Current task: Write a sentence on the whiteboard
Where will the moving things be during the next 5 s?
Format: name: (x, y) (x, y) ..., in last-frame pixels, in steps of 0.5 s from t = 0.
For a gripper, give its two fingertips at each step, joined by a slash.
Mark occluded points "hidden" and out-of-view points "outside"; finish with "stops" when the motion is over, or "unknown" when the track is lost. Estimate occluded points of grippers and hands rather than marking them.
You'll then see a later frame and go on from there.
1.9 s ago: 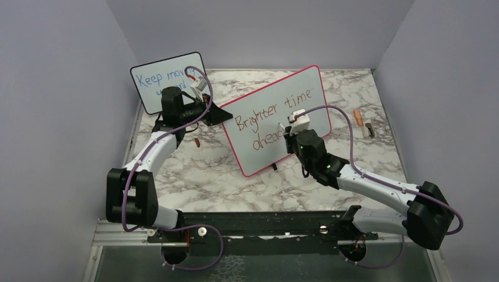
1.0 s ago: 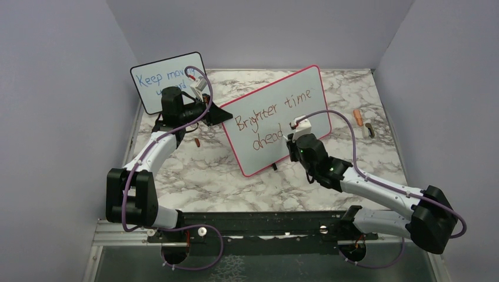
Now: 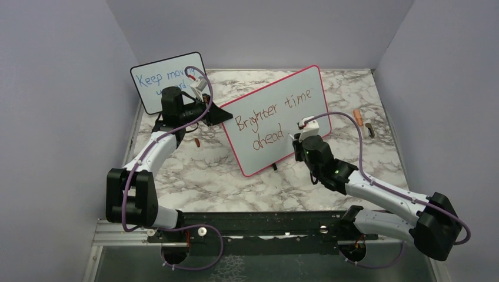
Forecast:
white marker pen: (296, 143) (296, 140) (296, 139) (305, 136) (310, 138) (312, 137) (314, 137) (316, 136) (313, 137) (311, 139) (299, 136)
red-brown marker cap: (197, 143) (197, 143) (197, 143) (197, 143) (197, 143) (197, 143) (197, 143) (197, 143) (197, 143) (196, 144) (196, 128)
robot's left gripper: (231, 114)/(232, 114) (231, 114)/(232, 114) (231, 114)/(232, 114) (231, 114)/(231, 114) (215, 109)/(225, 110) (191, 121)/(211, 116) (189, 146)/(207, 138) (193, 138)/(201, 135) (195, 141)/(198, 140) (196, 142)/(197, 142) (197, 124)/(198, 123)
robot's right gripper: (295, 142)/(297, 141) (294, 139)/(296, 139) (294, 138)/(296, 138) (304, 136)/(306, 135) (309, 138)/(311, 138) (313, 137)/(316, 136) (315, 137)/(318, 137) (315, 137)/(317, 137) (314, 138)/(316, 138) (311, 139)/(313, 139) (299, 138)/(301, 137)

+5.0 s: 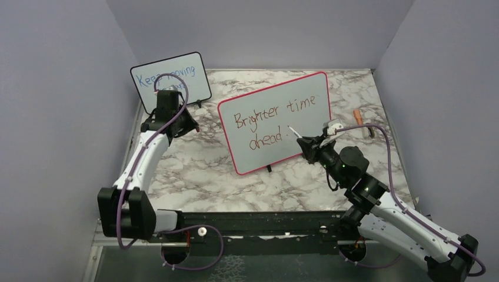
white marker pen: (299, 136) (285, 133) (272, 133) (264, 133) (262, 132) stops
red-brown marker cap: (196, 128) (219, 113) (236, 116) (244, 117) (243, 117) (243, 118) (243, 118) (243, 118) (245, 118) (249, 118) (250, 118)
robot's left gripper: (197, 125)/(198, 124) (217, 107)/(218, 107) (241, 110)/(241, 110) (243, 111)/(244, 111) (242, 113)/(242, 112) (241, 113)/(241, 112) (241, 113)/(241, 112) (241, 113)/(242, 112) (244, 113)/(244, 113) (248, 115)/(248, 114) (249, 114)/(249, 114)
robot's right gripper: (299, 138)/(301, 137) (285, 135)/(287, 134) (266, 139)/(268, 138) (263, 137)/(265, 135) (261, 136)/(263, 134) (259, 137)/(261, 135) (259, 136)/(261, 134) (258, 136)/(260, 134) (257, 133)/(259, 132) (256, 130)/(258, 128) (256, 128)/(258, 127)

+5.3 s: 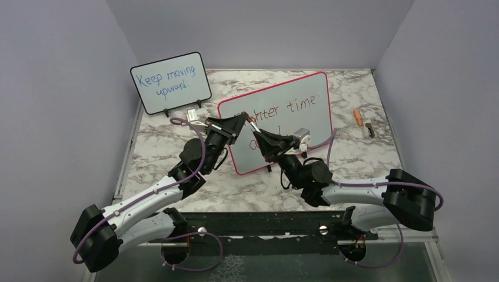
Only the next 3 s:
white marker pen: (259, 131) (282, 129) hidden hidden hidden (333, 175) (333, 175)
red-brown marker cap: (249, 119) (274, 117) hidden hidden hidden (341, 164) (341, 164)
robot's left gripper: (247, 116)/(248, 115) (233, 131)/(242, 126) (197, 126)/(220, 119) (173, 134)/(197, 126) (164, 137)/(188, 130) (156, 139)/(180, 132) (135, 139)/(161, 133)
robot's right gripper: (256, 129)/(258, 128) (280, 130)/(282, 129) (326, 150)/(328, 150) (338, 161)/(339, 162) (335, 167)/(339, 171) (338, 151)/(354, 167) (370, 136)/(392, 150)

